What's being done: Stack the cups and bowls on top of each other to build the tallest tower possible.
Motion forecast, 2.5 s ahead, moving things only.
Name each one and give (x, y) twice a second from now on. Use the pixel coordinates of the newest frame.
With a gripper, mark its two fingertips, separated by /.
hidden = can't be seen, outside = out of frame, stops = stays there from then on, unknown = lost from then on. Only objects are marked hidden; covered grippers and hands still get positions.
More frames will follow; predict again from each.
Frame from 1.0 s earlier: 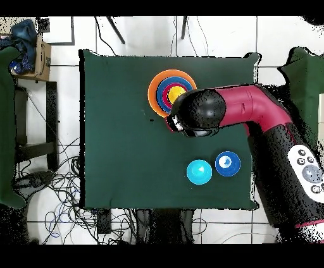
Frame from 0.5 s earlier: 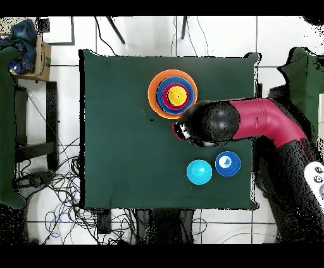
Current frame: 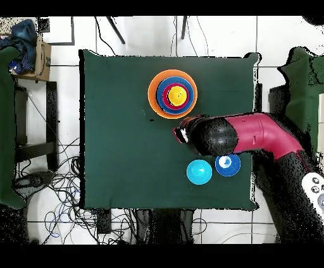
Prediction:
gripper: (182, 128)/(193, 122) (182, 130)/(192, 124) (182, 136)/(190, 130) (179, 140)/(188, 134) (178, 141)/(187, 136) (189, 146)/(198, 141)

